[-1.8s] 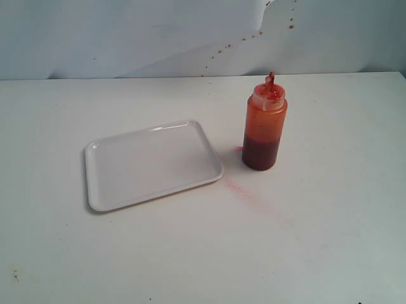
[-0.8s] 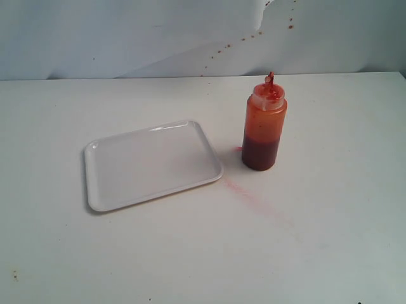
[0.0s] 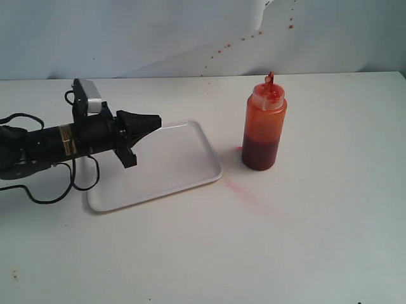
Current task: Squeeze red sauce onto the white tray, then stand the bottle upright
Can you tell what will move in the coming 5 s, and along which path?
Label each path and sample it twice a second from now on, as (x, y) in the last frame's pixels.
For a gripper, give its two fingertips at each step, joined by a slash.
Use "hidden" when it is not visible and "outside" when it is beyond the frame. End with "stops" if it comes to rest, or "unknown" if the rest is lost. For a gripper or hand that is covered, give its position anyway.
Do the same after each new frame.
red sauce squeeze bottle: (264, 127) (264, 127) (264, 127) (264, 127) (264, 127) (264, 127) (264, 111) (244, 73) (168, 26) (87, 20) (65, 40)
robot's left gripper: (162, 120)/(162, 120) (196, 104)/(219, 134) (227, 120)/(247, 157) (237, 133)/(258, 164) (259, 130)/(282, 162) (261, 131)/(285, 162) (269, 137)/(285, 158) (263, 83)/(273, 108) (184, 34)/(195, 55) (83, 29)/(96, 53) (51, 84)/(72, 112)

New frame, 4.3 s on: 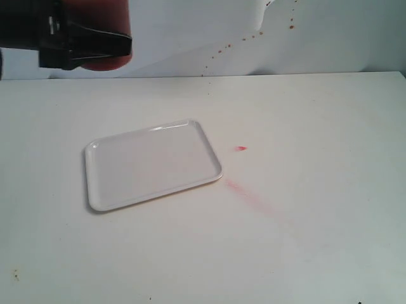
red sauce squeeze bottle: (96, 13) (74, 32) (52, 52) (29, 71) (29, 71) (29, 71) (30, 72) (29, 72) (23, 73) (39, 81) (40, 72)
robot's left gripper: (121, 21)/(132, 44) (57, 61)/(74, 88) (45, 86)/(67, 115) (43, 86)/(66, 116) (43, 87)/(66, 117) (43, 87)/(66, 117) (43, 87)/(66, 117) (43, 86)/(66, 117) (28, 84)/(54, 114) (13, 92)/(40, 122) (7, 63)/(34, 100)
robot's right gripper: outside outside outside outside outside outside outside outside (399, 48)/(399, 48) (379, 46)/(379, 46) (380, 46)/(380, 46)

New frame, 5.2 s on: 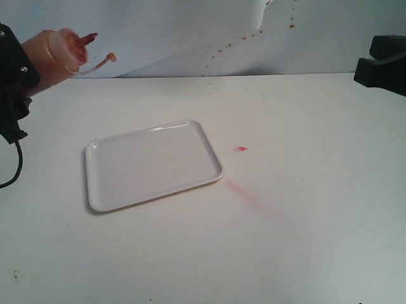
red sauce squeeze bottle: (38, 66) (61, 78) (70, 88) (67, 91) (73, 93) (80, 94) (84, 95) (84, 98) (81, 110) (87, 114) (88, 115)
robot's left gripper: (2, 61)/(27, 99) (32, 72)/(42, 111) (32, 62)/(36, 102) (25, 59)/(20, 98) (68, 60)/(53, 97) (66, 59)/(50, 96) (66, 59)/(50, 96) (67, 59)/(49, 95) (69, 74)/(43, 105) (76, 77)/(48, 106) (81, 79)/(53, 108)
robot's right gripper: (380, 46)/(380, 46) (380, 46)/(380, 46) (379, 47)/(379, 47) (377, 50)/(377, 50) (375, 53)/(375, 53) (304, 78)/(304, 78) (248, 125)/(280, 90) (195, 123)/(231, 76) (161, 89)/(191, 67) (145, 117)/(163, 96) (114, 136)/(129, 103)

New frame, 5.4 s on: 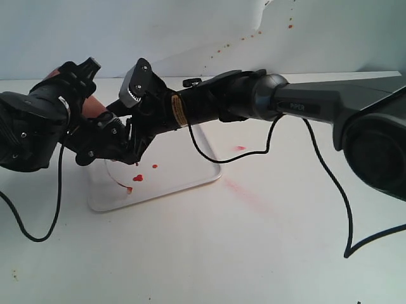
robot's right gripper: (92, 147)/(108, 109) (84, 144)/(104, 105) (89, 136)/(104, 109) (89, 136)/(105, 110) (88, 139)/(113, 100) (88, 139)/(113, 100) (91, 139)/(105, 112) (87, 147)/(107, 106) (95, 146)/(112, 103) (100, 133)/(121, 98) (132, 116)/(139, 106)

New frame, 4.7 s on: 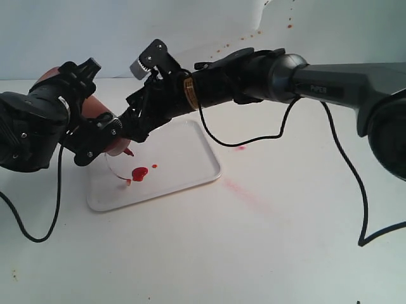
red sauce squeeze bottle: (85, 111) (84, 111) (82, 111) (79, 108) (83, 98) (87, 88) (85, 77) (58, 63) (31, 49) (39, 66) (90, 97)
robot's left gripper: (80, 79)/(52, 107) (81, 79)/(53, 107) (77, 77)/(48, 106) (75, 76)/(46, 105) (70, 75)/(44, 105) (66, 50)/(52, 90) (47, 58)/(56, 107) (49, 80)/(76, 123) (25, 54)/(65, 85) (56, 88)/(84, 103) (108, 121)/(132, 143)
robot's right gripper: (106, 130)/(128, 102) (145, 109)/(146, 108) (161, 81)/(161, 80) (237, 70)/(237, 70) (330, 37)/(330, 37) outside outside outside outside outside (345, 75)/(404, 43)

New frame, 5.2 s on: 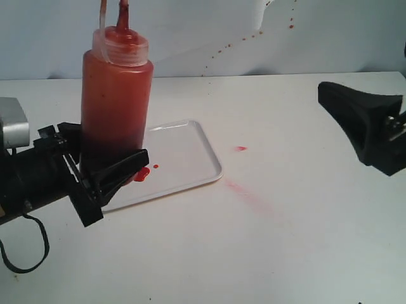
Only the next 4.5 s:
red sauce squeeze bottle: (115, 108) (127, 114) (131, 117) (131, 117) (133, 117) (134, 118) (128, 122) (123, 125) (122, 130) (138, 141)
robot's left gripper: (124, 127)/(147, 153) (140, 134)/(162, 163) (139, 133)/(162, 162) (139, 133)/(162, 162) (140, 133)/(162, 164) (140, 133)/(162, 164) (142, 135)/(164, 168) (142, 138)/(164, 170) (141, 141)/(163, 174) (137, 134)/(167, 177)
robot's right gripper: (324, 88)/(404, 44) (213, 134)/(265, 104) (172, 143)/(212, 103) (161, 130)/(205, 88) (103, 121)/(158, 77) (102, 133)/(155, 91) (95, 115)/(137, 91) (96, 121)/(137, 93) (98, 126)/(138, 94) (112, 138)/(150, 109)

